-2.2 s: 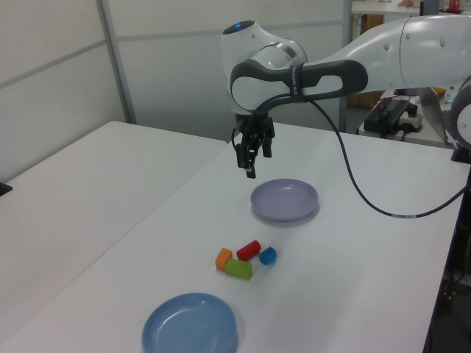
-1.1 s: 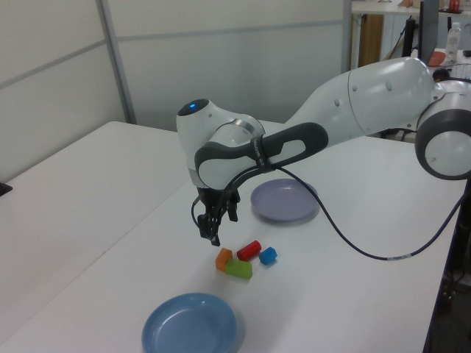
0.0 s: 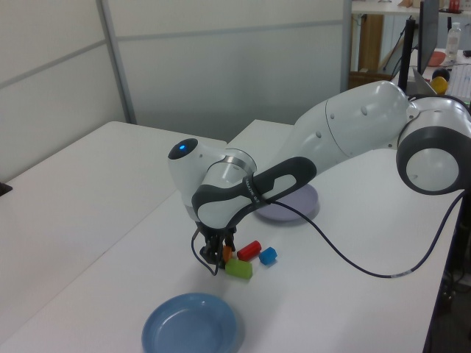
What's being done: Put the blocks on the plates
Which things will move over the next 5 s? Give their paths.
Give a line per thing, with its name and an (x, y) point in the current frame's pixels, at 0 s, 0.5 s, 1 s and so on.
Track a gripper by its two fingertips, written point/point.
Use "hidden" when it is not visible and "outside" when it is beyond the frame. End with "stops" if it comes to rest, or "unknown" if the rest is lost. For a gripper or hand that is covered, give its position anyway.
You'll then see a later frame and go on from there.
orange block: (224, 257) (216, 246) (197, 258) (192, 314) (196, 322) stops
green block: (238, 268) (238, 268) (238, 268) (238, 268) (238, 268) (238, 268) (238, 268) (239, 269) (240, 269) (227, 266) (202, 262)
gripper: (232, 251)/(223, 267) (224, 243)/(214, 257) (204, 254)/(194, 268) (198, 304)/(190, 324) (202, 305)/(194, 330) (212, 252)/(197, 283) (240, 236)/(225, 264) (249, 253)/(239, 278) (253, 261)/(245, 282) (247, 264)/(243, 274) (218, 260)/(214, 271)

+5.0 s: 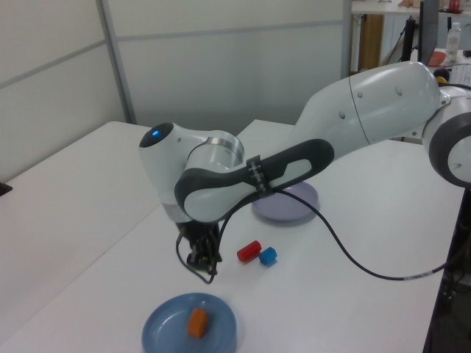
green block: (202, 262) (180, 293) (182, 311) stops
red cylinder block: (249, 251) (249, 251) (249, 251) (249, 251) (249, 251) (249, 251) (249, 251) (249, 252) (251, 251) (253, 248) (259, 227)
gripper: (218, 260)/(214, 271) (189, 295)/(184, 307) (188, 287)/(179, 308) (228, 230)/(209, 257) (249, 226)/(225, 248) (254, 240)/(229, 259) (253, 242)/(228, 259) (261, 233)/(237, 251) (265, 236)/(241, 255) (265, 243)/(249, 257) (258, 222)/(240, 234)

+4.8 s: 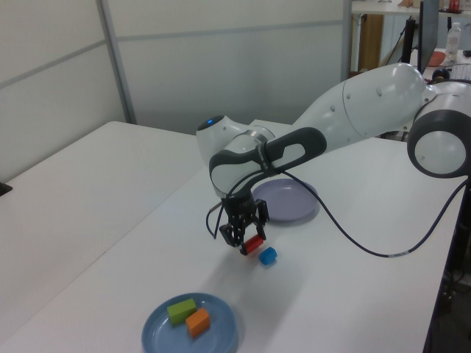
red cylinder block: (252, 244) (267, 204) (275, 200) (272, 200) stops
small blue block: (268, 256) (268, 256) (268, 256) (268, 256) (268, 256) (268, 256) (268, 256) (267, 255) (266, 244) (272, 209) (280, 197)
gripper: (263, 240)/(246, 253) (274, 199)/(257, 210) (285, 197)/(268, 206) (286, 190)/(263, 203) (277, 199)/(253, 212) (277, 226)/(254, 243) (279, 242)/(257, 261) (275, 253)/(262, 266) (268, 245)/(259, 253) (280, 203)/(270, 209) (287, 197)/(275, 204)

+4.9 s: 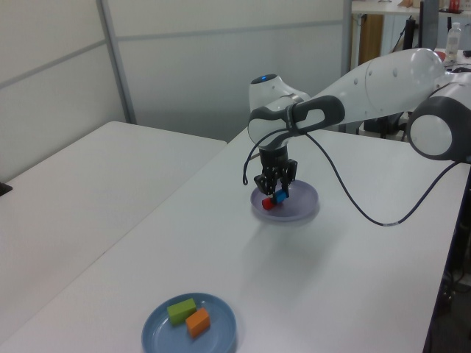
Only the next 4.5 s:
small blue block: (280, 196) (282, 202) (283, 206) stops
gripper: (286, 196)/(275, 202) (287, 191)/(271, 200) (277, 158)/(253, 170) (273, 145)/(248, 156) (268, 165)/(244, 178) (280, 177)/(257, 193) (271, 171)/(248, 187) (269, 161)/(246, 176) (267, 160)/(245, 176) (265, 158)/(243, 174)

